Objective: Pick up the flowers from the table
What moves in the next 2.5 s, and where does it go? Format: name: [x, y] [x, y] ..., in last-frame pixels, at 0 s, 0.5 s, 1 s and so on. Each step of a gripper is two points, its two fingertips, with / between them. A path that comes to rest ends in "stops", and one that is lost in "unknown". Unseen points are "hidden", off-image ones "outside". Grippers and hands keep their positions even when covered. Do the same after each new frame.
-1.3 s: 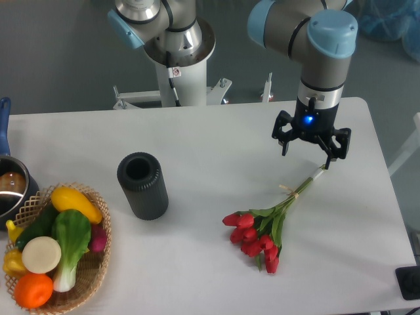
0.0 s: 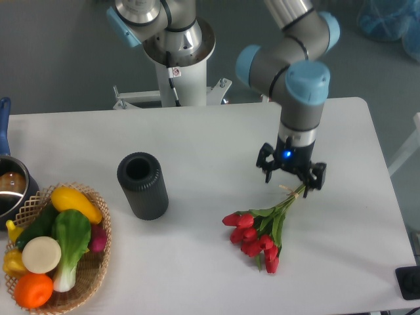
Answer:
bouquet of red tulips: [268, 224] [268, 224] [269, 225] [275, 224] [287, 215] [299, 199]
gripper: [306, 194]/[271, 181] [293, 219]/[261, 202] [290, 233]/[259, 215] [274, 227]/[271, 226] [290, 210]/[290, 210] [309, 191]/[309, 191]

